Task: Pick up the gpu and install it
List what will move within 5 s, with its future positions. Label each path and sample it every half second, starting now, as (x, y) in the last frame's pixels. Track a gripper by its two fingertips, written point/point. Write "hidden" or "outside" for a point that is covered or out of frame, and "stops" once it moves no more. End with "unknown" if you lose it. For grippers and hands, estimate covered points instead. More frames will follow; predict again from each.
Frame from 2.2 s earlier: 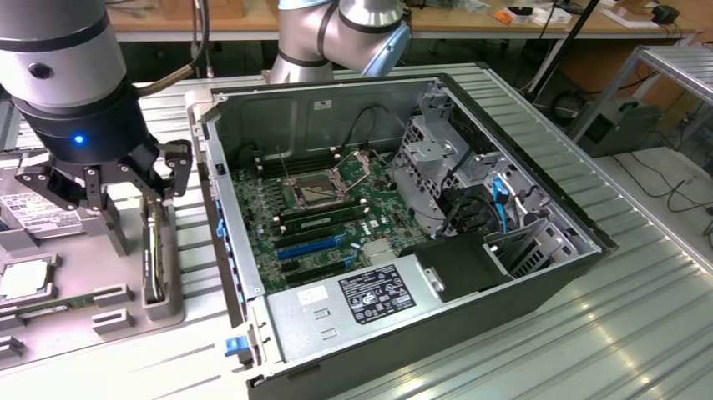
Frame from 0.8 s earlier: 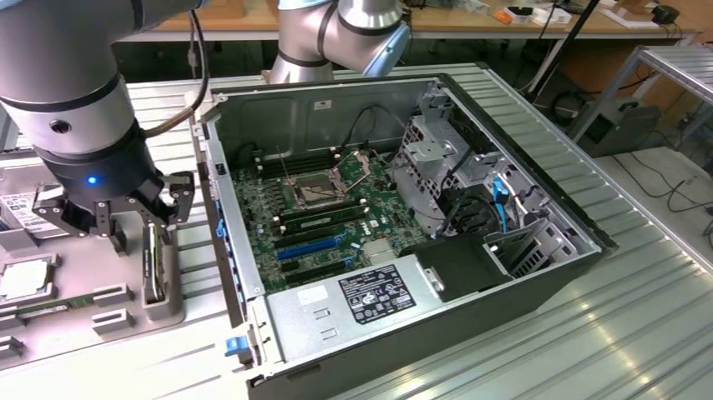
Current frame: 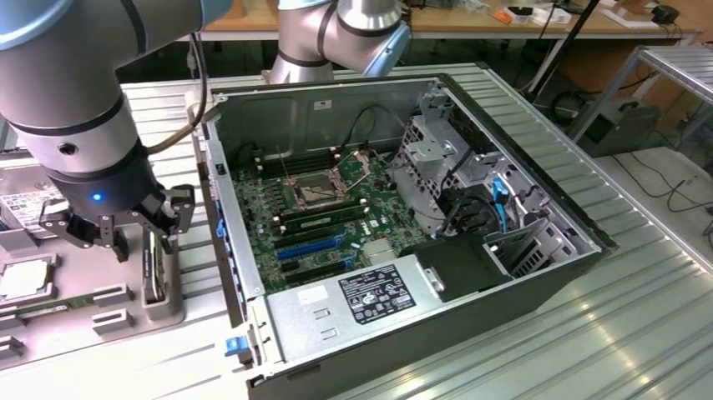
gripper: (167, 248)/(126, 255) (167, 249)/(127, 256) (167, 246)/(127, 252) (166, 246)/(128, 252) (161, 248)/(134, 252) (161, 248)/(135, 252) (161, 248)/(135, 252) (157, 249)/(139, 252) stops

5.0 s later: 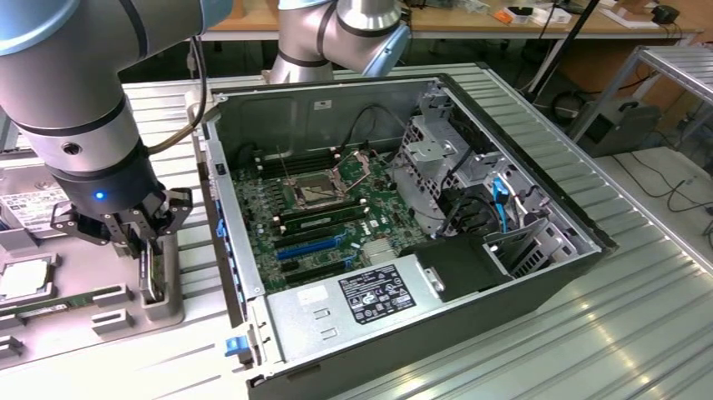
graphics card: (152, 254) (151, 253) (150, 251) (148, 248) (146, 245) (145, 242) (143, 239) (142, 236) (140, 233) stops
gripper: (156, 249)/(140, 252) (155, 248)/(140, 251) (153, 245)/(138, 247) (152, 242)/(136, 244) (150, 238)/(134, 240) (148, 234)/(132, 237) (147, 231)/(131, 233) (145, 228)/(129, 230) (144, 225)/(128, 228) (143, 223)/(127, 225) (142, 220)/(125, 222)

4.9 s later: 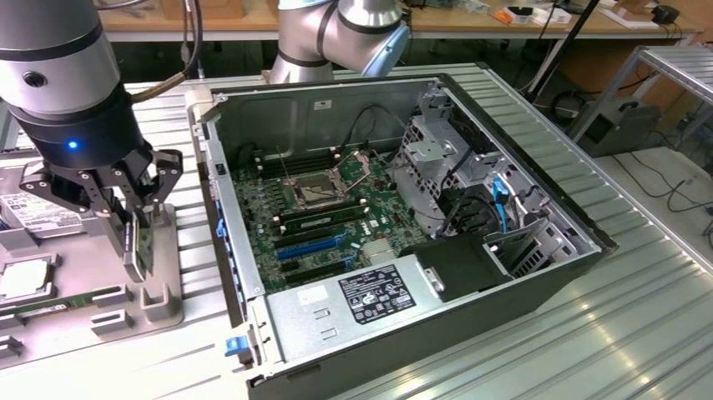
graphics card: (138, 229) (137, 226) (136, 224) (135, 222) (135, 221) (134, 219) (133, 217) (132, 214) (131, 211) (129, 208) (128, 206)
gripper: (142, 221)/(125, 223) (142, 218)/(124, 221) (140, 216)/(123, 218) (140, 215)/(123, 218) (140, 215)/(122, 217) (139, 213)/(122, 215) (138, 210)/(120, 212) (136, 206)/(118, 209) (135, 202)/(116, 204) stops

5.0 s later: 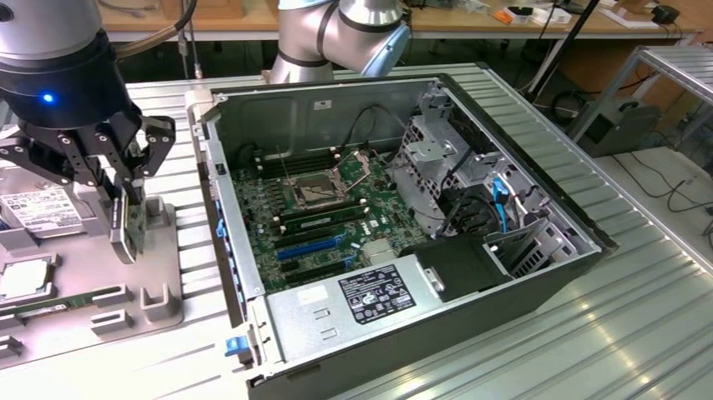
graphics card: (128, 206) (126, 201) (124, 197) (123, 193) (120, 188) (117, 180) (114, 172) (110, 164) (108, 160) (106, 155) (103, 150)
gripper: (133, 198)/(114, 200) (132, 196)/(114, 198) (130, 191)/(111, 193) (128, 186)/(109, 189) (125, 179)/(105, 181) (122, 171)/(102, 173) (118, 162)/(97, 164) (115, 155)/(94, 157) (111, 146)/(89, 148) (107, 137)/(85, 139) (105, 133)/(82, 134)

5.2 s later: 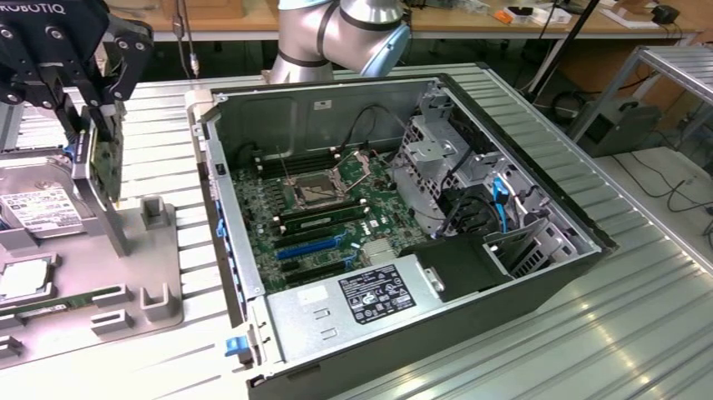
graphics card: (102, 148) (108, 147) (117, 146) (127, 145) (145, 142) (164, 139) (180, 137) (195, 135) (210, 133) (224, 131) (235, 129)
gripper: (105, 133)/(82, 134) (109, 132)/(87, 134) (121, 131)/(99, 133) (132, 130)/(110, 132) (152, 128)/(131, 129) (170, 126)/(150, 127) (192, 124)/(172, 125) (206, 122)/(187, 123) (218, 121)/(199, 122) (232, 119)/(214, 120) (243, 118)/(225, 119)

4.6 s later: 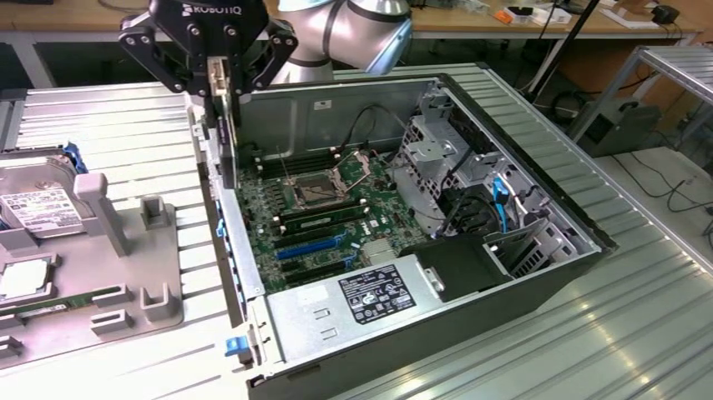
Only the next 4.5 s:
graphics card: (226, 130) (237, 128) (250, 127) (264, 124) (276, 123) (289, 121) (301, 120) (312, 118) (321, 117) (330, 116)
gripper: (234, 119)/(216, 120) (245, 118)/(228, 119) (259, 116)/(242, 117) (270, 115)/(254, 116) (284, 113)/(267, 114) (292, 112)/(276, 113) (307, 111)/(291, 112) (316, 110)/(301, 111) (325, 109)/(310, 110) (333, 108)/(318, 109)

